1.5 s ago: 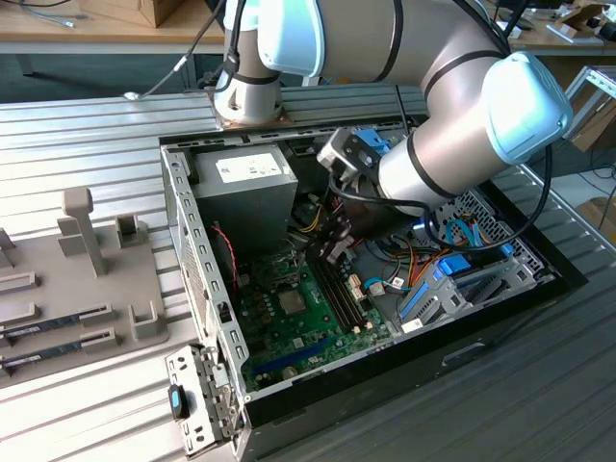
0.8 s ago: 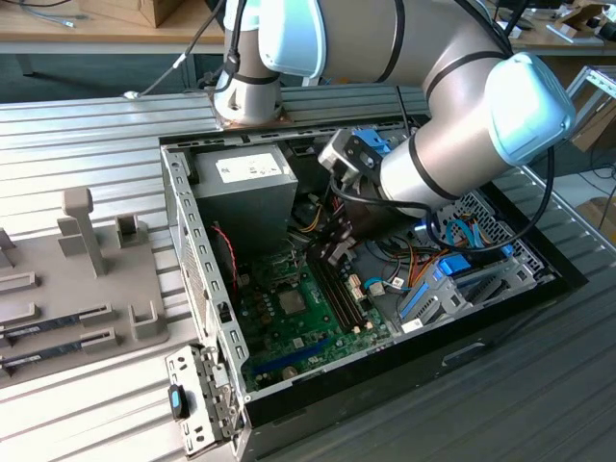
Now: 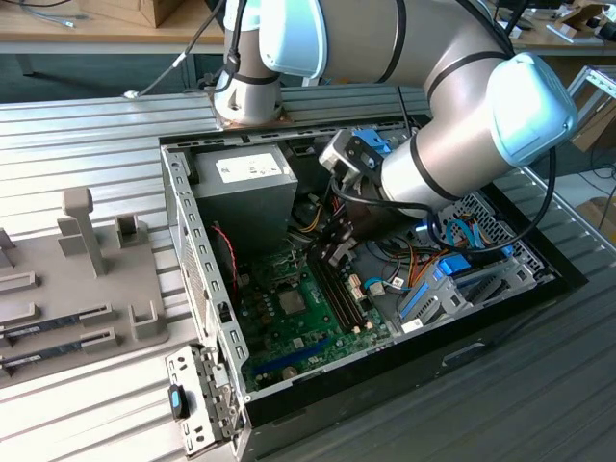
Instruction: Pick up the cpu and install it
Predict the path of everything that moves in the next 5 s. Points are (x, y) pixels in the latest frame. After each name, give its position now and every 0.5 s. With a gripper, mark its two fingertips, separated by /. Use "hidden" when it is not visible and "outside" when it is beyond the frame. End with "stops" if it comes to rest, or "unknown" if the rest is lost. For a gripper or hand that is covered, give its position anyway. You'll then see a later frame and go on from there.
metal CPU socket load plate: (283, 270) (285, 279) (288, 287) (290, 296) stops
gripper: (309, 254)/(309, 255) (310, 255)/(310, 255) (311, 256)/(310, 256) (311, 257)/(311, 257) (311, 257)/(311, 257) (311, 257)/(311, 257) (310, 258)/(310, 258) (311, 258)/(310, 259) (313, 266)/(313, 267) (312, 258)/(311, 259) (315, 253)/(315, 254)

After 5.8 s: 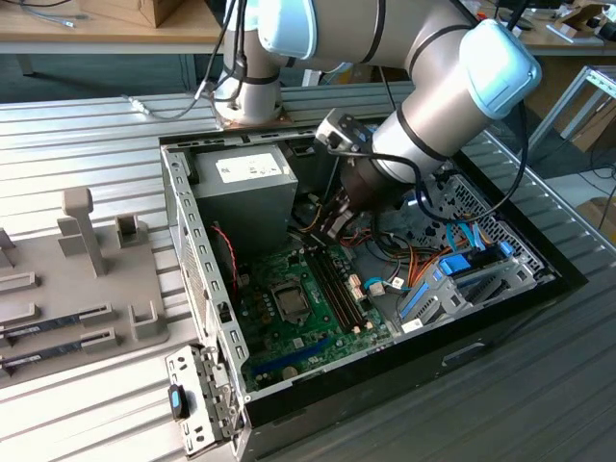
gripper: (308, 240)/(308, 240) (307, 239)/(307, 240) (300, 228)/(300, 229) (300, 228)/(299, 228) (298, 229)/(298, 229) (299, 232)/(299, 233) (299, 237)/(299, 237) (300, 240)/(300, 240) (302, 243)/(302, 243) (303, 246)/(303, 246) (304, 247)/(304, 248)

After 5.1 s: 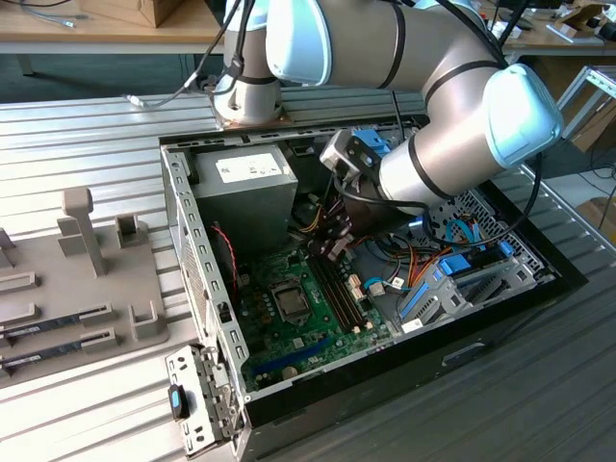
gripper: (304, 248)/(304, 248) (305, 250)/(305, 251) (307, 253)/(306, 253) (309, 258)/(309, 258) (310, 256)/(310, 256) (312, 256)/(312, 256) (315, 263)/(315, 263) (316, 266)/(316, 266) (317, 266)/(316, 266) (317, 267)/(317, 268) (320, 260)/(320, 260)

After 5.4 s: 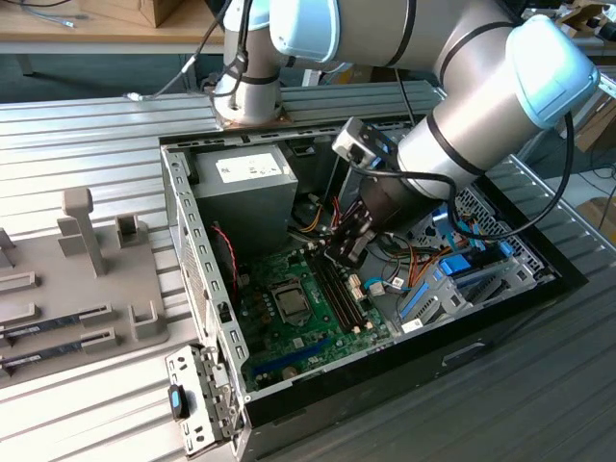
gripper: (320, 258)/(320, 259) (317, 255)/(317, 256) (313, 256)/(313, 257) (312, 258)/(311, 259) (311, 261)/(311, 261) (311, 262)/(311, 263) (311, 266)/(311, 266) (311, 268)/(311, 268) (311, 269)/(311, 269) (312, 271)/(312, 272) (312, 274)/(312, 274)

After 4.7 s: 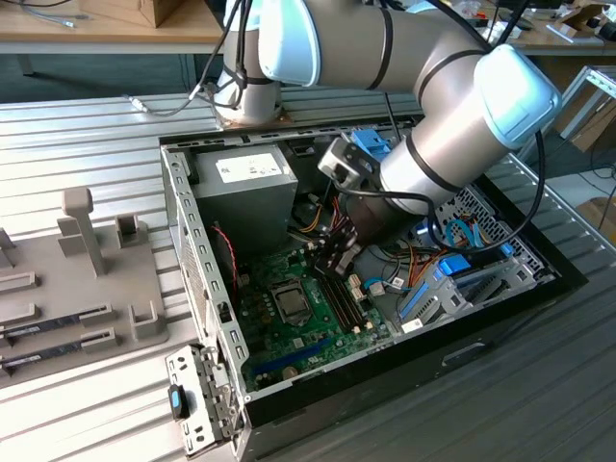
gripper: (312, 273)/(312, 273) (313, 275)/(312, 275) (313, 278)/(313, 278) (314, 280)/(314, 280) (315, 282)/(315, 282) (315, 284)/(315, 284) (316, 287)/(316, 287) (318, 293)/(318, 293) stops

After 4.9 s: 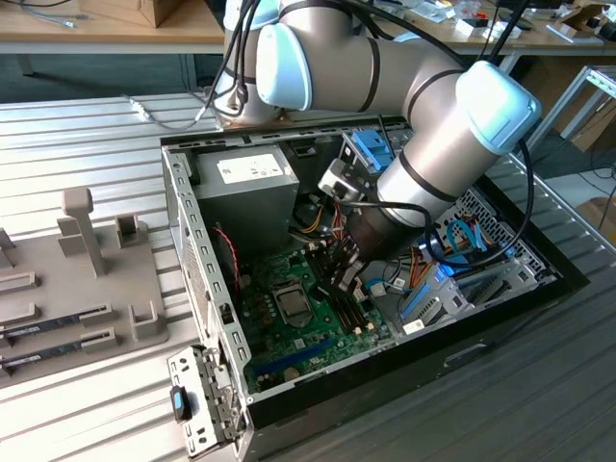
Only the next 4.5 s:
gripper: (319, 297)/(319, 297) (320, 294)/(320, 294) (321, 295)/(321, 295) (320, 293)/(320, 294) (320, 294)/(320, 294) (320, 292)/(320, 293) (320, 289)/(320, 290) (321, 283)/(321, 283) stops

